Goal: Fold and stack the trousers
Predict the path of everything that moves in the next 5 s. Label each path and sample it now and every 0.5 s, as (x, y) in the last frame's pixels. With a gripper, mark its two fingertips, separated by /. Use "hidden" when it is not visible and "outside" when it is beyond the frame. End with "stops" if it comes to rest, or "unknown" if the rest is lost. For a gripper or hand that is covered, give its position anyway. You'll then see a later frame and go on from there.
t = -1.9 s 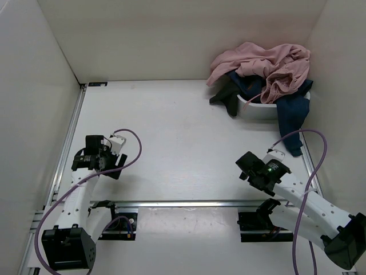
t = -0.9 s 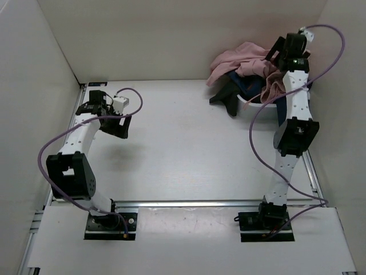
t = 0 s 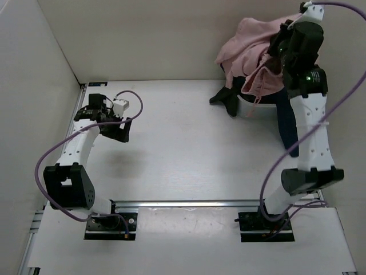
pink trousers: (259, 56) (175, 66) (168, 124) (168, 126) (168, 126) (164, 122) (150, 122) (160, 140) (168, 143) (170, 144) (180, 143)
blue jeans: (278, 101) (273, 94) stops
robot's left gripper: (112, 134)/(128, 140) (99, 128)/(117, 133) (95, 132)/(113, 139) (125, 128)/(139, 137) (148, 158)/(152, 161) (141, 149)/(141, 149) (72, 110)/(72, 110) (84, 113)/(93, 116) (77, 161)/(92, 163) (93, 166)/(97, 166) (126, 128)/(128, 129)
robot's right gripper: (273, 37)/(273, 37) (203, 44)/(204, 44) (195, 123)/(213, 125) (200, 126)/(216, 130) (194, 151)/(208, 150) (193, 143)/(193, 143) (234, 109)/(234, 109) (242, 121)/(242, 121) (252, 123)/(252, 123) (253, 127)/(253, 127) (251, 132)/(251, 132)

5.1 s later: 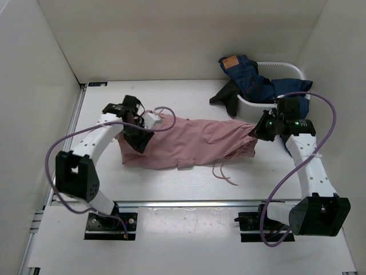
pink trousers: (183, 142) (182, 142) (184, 143) (183, 137) (176, 135) (176, 144) (170, 134) (186, 132) (184, 135) (180, 134) (180, 133)
robot's left gripper: (137, 145)/(143, 152) (122, 142)/(132, 150) (117, 157)/(130, 161) (116, 151)/(116, 151) (53, 143)/(53, 143) (52, 152)/(52, 152) (60, 107)/(60, 107) (86, 99)/(101, 99) (111, 112)/(126, 121) (180, 154)/(183, 170) (197, 150)/(197, 150)
robot's right gripper: (251, 134)/(251, 134) (253, 137)/(253, 137) (253, 142)/(253, 142) (261, 131)/(261, 131) (280, 112)/(280, 112) (273, 132)/(273, 132) (259, 109)/(259, 109) (241, 101)/(255, 114) (253, 140)/(268, 153) (247, 136)/(258, 149) (251, 143)/(254, 147)

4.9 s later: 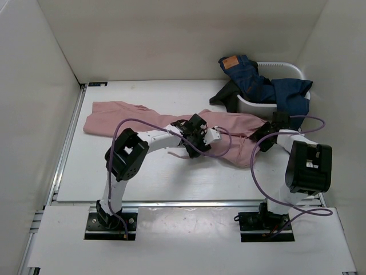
pink trousers: (181, 131) (176, 141) (167, 154) (164, 159) (165, 159) (164, 138) (159, 120) (165, 134) (167, 134) (172, 135) (178, 136)
robot's left gripper: (194, 147)/(198, 156) (169, 139)/(169, 139) (144, 101)/(150, 109) (126, 121)/(138, 134) (130, 179)/(134, 195) (125, 137)/(125, 137) (85, 94)/(87, 96) (138, 103)/(145, 111) (112, 164)/(121, 178) (110, 181)/(110, 181) (64, 153)/(64, 153)
robot's right gripper: (250, 139)/(256, 146) (254, 146)/(254, 146) (235, 157)/(235, 158) (235, 149)/(251, 163) (239, 155)/(249, 167) (248, 133)/(248, 133) (221, 125)/(221, 125) (245, 145)/(245, 145) (253, 143)/(253, 143) (265, 141)/(265, 141) (276, 145)/(276, 145)

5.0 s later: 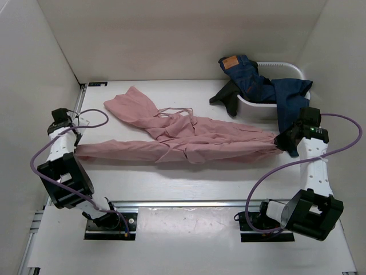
pink trousers: (178, 136) (172, 132) (175, 135) (181, 154) (183, 161) (177, 163) (176, 163) (176, 163) (172, 166) stops
robot's left gripper: (64, 153)/(64, 153) (53, 111)/(53, 111) (57, 169)/(57, 169) (61, 190)/(62, 190) (40, 165)/(57, 171) (73, 167)/(76, 168) (78, 105)/(93, 109) (113, 107)/(123, 111) (91, 139)/(91, 139) (82, 115)/(82, 115) (87, 128)/(87, 128)
robot's right gripper: (276, 145)/(276, 145) (275, 114)/(275, 114) (271, 159)/(271, 159) (265, 191)/(265, 192) (278, 163)/(289, 181) (263, 185)/(264, 187) (275, 149)/(283, 162) (263, 139)/(274, 150) (263, 148)/(263, 148) (267, 144)/(268, 145) (262, 126)/(272, 136)

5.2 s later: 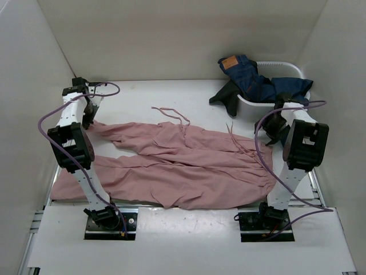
pink trousers: (170, 166) (170, 164) (166, 158) (163, 168) (163, 175) (162, 178) (163, 179) (166, 175) (177, 146) stops
robot's left gripper: (87, 128)/(87, 128) (86, 123)/(86, 123) (79, 99)/(79, 99) (61, 157)/(61, 157) (59, 192)/(59, 192) (53, 206)/(68, 212) (42, 174)/(55, 177) (73, 199)/(79, 200) (79, 159)/(86, 160) (79, 160)/(86, 161) (79, 162)/(86, 163)
robot's right gripper: (256, 134)/(267, 145) (260, 147)/(260, 147) (267, 126)/(267, 126) (272, 151)/(272, 151) (271, 167)/(271, 167) (270, 172)/(280, 188) (246, 157)/(253, 161) (244, 174)/(249, 178) (257, 131)/(263, 137) (252, 138)/(265, 153) (253, 148)/(259, 155)

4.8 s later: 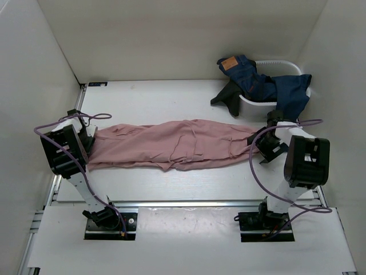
pink trousers: (175, 146) (174, 146) (179, 148) (182, 150) (182, 150) (182, 150) (169, 152) (162, 151) (159, 152) (156, 153) (154, 153)
robot's left gripper: (79, 160)/(86, 162) (80, 164)/(90, 165) (83, 153)/(94, 154) (91, 141)/(103, 141) (99, 141)/(99, 141) (96, 139)/(97, 139) (98, 143)/(99, 143) (98, 144)/(100, 144) (98, 143)/(100, 143) (92, 135)/(98, 135) (74, 119)/(88, 121)
robot's right gripper: (249, 148)/(261, 162) (257, 150)/(257, 150) (281, 141)/(281, 141) (283, 140)/(283, 140) (286, 143)/(286, 143) (288, 140)/(288, 140) (212, 124)/(212, 124) (179, 138)/(179, 138) (156, 150)/(163, 146) (147, 144)/(158, 135) (196, 155)/(196, 155)

